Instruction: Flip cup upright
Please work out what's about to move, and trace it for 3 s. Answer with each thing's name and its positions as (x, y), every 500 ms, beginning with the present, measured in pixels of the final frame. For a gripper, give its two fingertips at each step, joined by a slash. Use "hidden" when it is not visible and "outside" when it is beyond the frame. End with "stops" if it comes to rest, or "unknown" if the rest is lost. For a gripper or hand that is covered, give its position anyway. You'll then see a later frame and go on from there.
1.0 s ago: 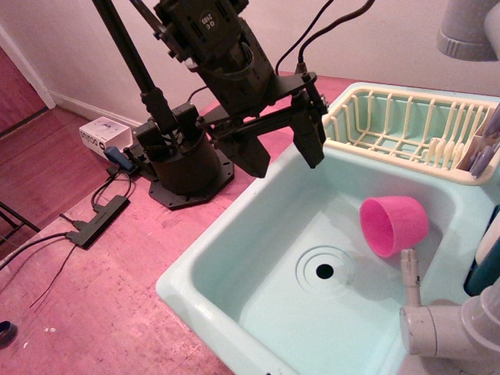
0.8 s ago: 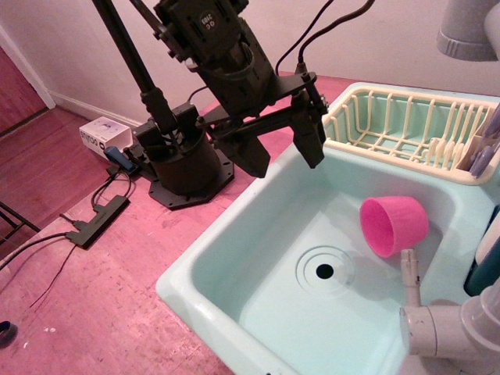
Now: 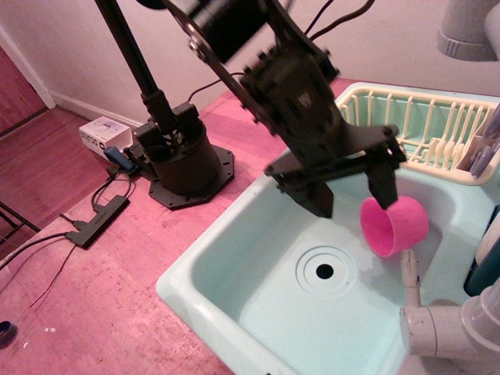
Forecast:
pink plastic cup: (394, 225) (390, 223) (372, 213) (373, 214) (389, 220) stops
black robot gripper: (329, 217)/(386, 209) (352, 234)/(408, 228) (363, 230)/(415, 225) (389, 233)/(437, 227) (418, 223)/(436, 222) (411, 221)/(434, 218) (394, 166)/(464, 156)

